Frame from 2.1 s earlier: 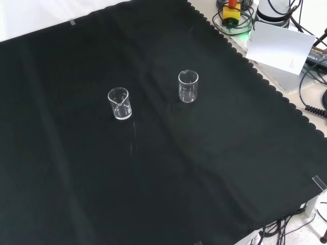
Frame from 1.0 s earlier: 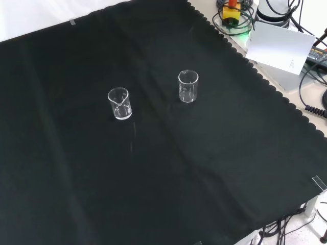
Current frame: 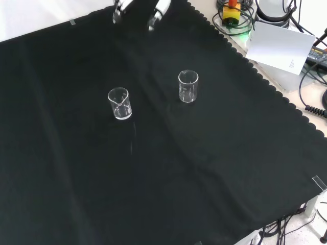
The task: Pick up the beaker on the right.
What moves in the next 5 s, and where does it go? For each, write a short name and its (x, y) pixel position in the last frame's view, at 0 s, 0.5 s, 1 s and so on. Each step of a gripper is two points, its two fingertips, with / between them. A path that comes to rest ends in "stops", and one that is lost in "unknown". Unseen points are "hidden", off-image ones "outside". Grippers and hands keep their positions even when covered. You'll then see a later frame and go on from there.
white two-finger robot gripper: (115, 22)/(151, 30) (104, 52)/(139, 56) (97, 65)/(133, 69) (89, 78)/(126, 82) (94, 85)/(131, 88) (99, 93)/(136, 94) (94, 94)/(132, 95) (97, 99)/(134, 99) (99, 102)/(135, 102) (95, 101)/(129, 100) (99, 106)/(133, 104)

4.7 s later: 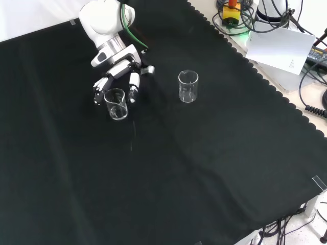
clear glass beaker: (116, 104) (119, 106) (119, 103) (120, 102) (120, 103) (119, 102) (118, 102) (118, 102) (120, 102) (121, 103) (120, 92)
white two-finger robot gripper: (97, 103)/(132, 102) (101, 107)/(133, 105) (104, 105)/(133, 104) (106, 103)/(134, 104) (105, 103)/(134, 106) (102, 102)/(133, 104) (100, 103)/(133, 103) (100, 106)/(134, 105) (103, 107)/(135, 105) (106, 108)/(135, 105) (104, 95)/(134, 95)

